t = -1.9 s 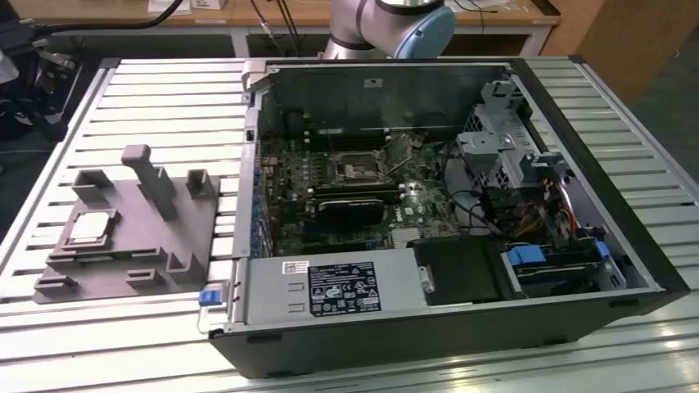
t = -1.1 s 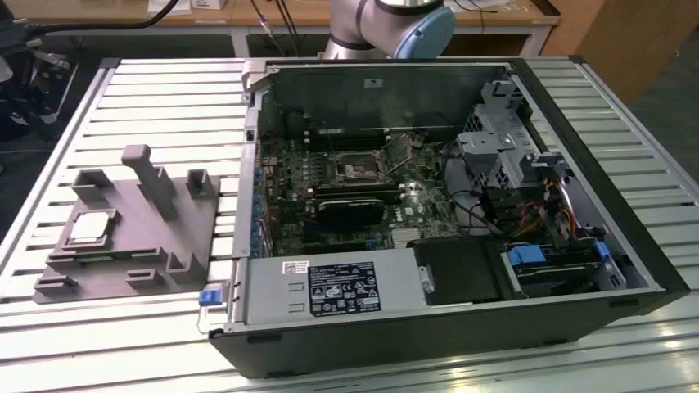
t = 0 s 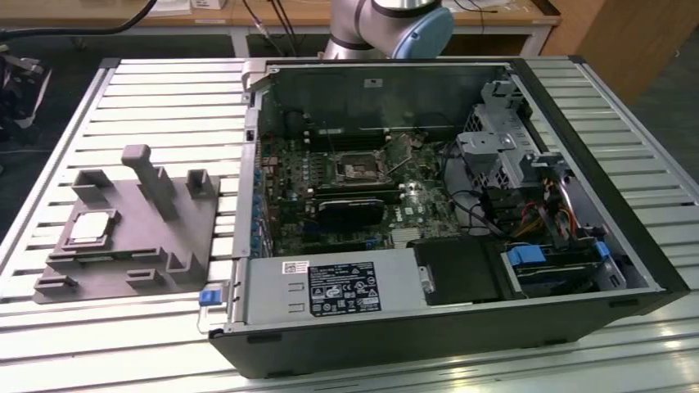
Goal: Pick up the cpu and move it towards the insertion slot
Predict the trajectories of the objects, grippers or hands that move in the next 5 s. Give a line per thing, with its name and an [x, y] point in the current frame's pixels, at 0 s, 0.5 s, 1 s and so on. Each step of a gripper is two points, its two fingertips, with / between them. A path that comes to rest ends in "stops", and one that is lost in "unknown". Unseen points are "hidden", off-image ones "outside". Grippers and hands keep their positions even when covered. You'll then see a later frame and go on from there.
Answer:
gripper: [33, 141]/[33, 141] [34, 144]/[33, 144] [46, 149]/[28, 150] [59, 154]/[22, 155] [68, 158]/[16, 161] [74, 162]/[14, 165] [77, 167]/[19, 170] [81, 172]/[23, 175] [84, 176]/[27, 179] [87, 180]/[31, 183] [90, 185]/[35, 188]

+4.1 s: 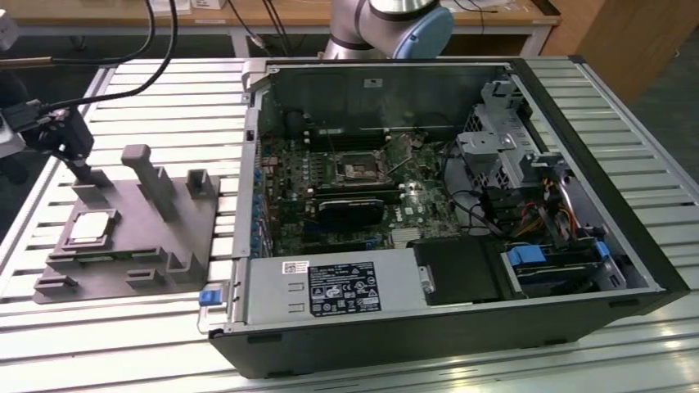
gripper: [84, 177]/[28, 180] [88, 181]/[32, 184] [91, 186]/[36, 189] [94, 190]/[40, 193] [96, 194]/[43, 197] [99, 198]/[46, 201] [101, 202]/[49, 206] [104, 206]/[53, 209] [107, 210]/[56, 213] [108, 213]/[58, 216] [110, 215]/[60, 219]

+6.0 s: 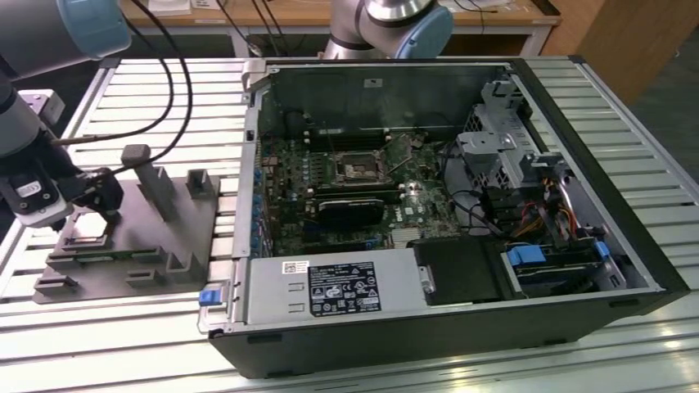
silver square CPU: [90, 226] [90, 226] [90, 226] [90, 226] [90, 226] [90, 226] [90, 226] [88, 224] [84, 222] [79, 217] [75, 212]
gripper: [114, 222]/[65, 225] [115, 223]/[67, 227] [113, 225]/[72, 228] [111, 226]/[73, 229] [110, 226]/[72, 229] [111, 227]/[73, 230] [109, 228]/[76, 230] [108, 227]/[76, 230] [105, 223]/[72, 226] [101, 218]/[67, 221] [97, 214]/[62, 216]

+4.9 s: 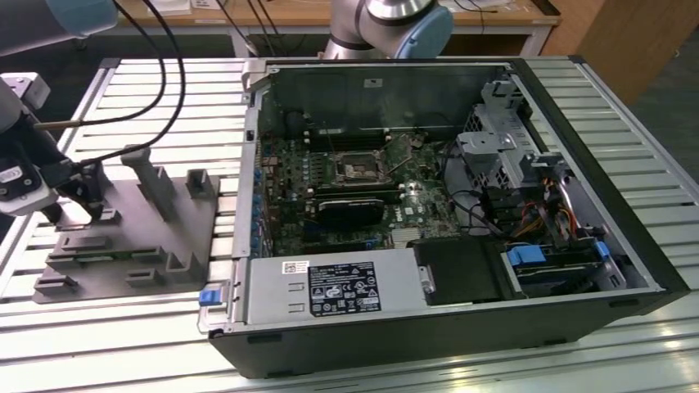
silver square CPU: [75, 213] [72, 210] [69, 206] [66, 203] [62, 200] [59, 196] [56, 192] [52, 188] [49, 186] [47, 184] [45, 182]
gripper: [97, 214]/[63, 217] [95, 212]/[60, 215] [93, 210]/[58, 212] [90, 206]/[55, 209] [87, 202]/[50, 204] [84, 199]/[47, 201] [80, 195]/[43, 197] [76, 190]/[38, 193] [73, 187]/[35, 190] [72, 185]/[33, 188] [70, 183]/[31, 186]

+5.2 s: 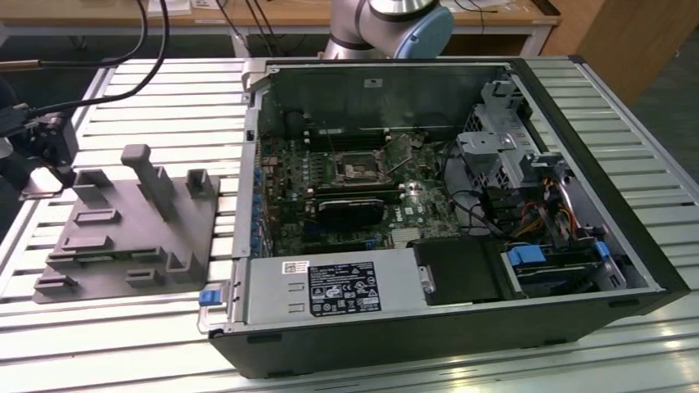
silver square CPU: [44, 181] [41, 179] [39, 176] [35, 173] [32, 169] [26, 164] [19, 157] [11, 149] [3, 140] [1, 132] [0, 127]
gripper: [69, 182]/[30, 185] [67, 180]/[28, 183] [65, 177]/[25, 180] [62, 174]/[22, 177] [59, 171]/[18, 173] [55, 166]/[13, 168] [49, 159]/[6, 161] [42, 151]/outside [33, 141]/outside [25, 131]/outside [16, 121]/outside

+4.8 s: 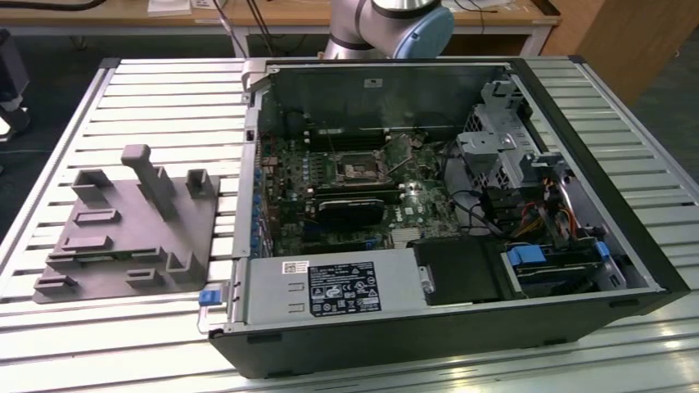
silver square CPU: [0, 127] hidden [0, 118] [0, 116] [1, 114] [9, 112] [17, 112] [26, 111] [36, 111] [46, 111] [56, 110]
gripper: [20, 125]/outside [12, 116]/outside [16, 116]/outside [23, 115]/outside [32, 115]/outside [41, 115]/outside [48, 115]/[1, 117] [58, 114]/[11, 116] [67, 114]/[20, 116] [77, 114]/[30, 116] [86, 114]/[39, 115]

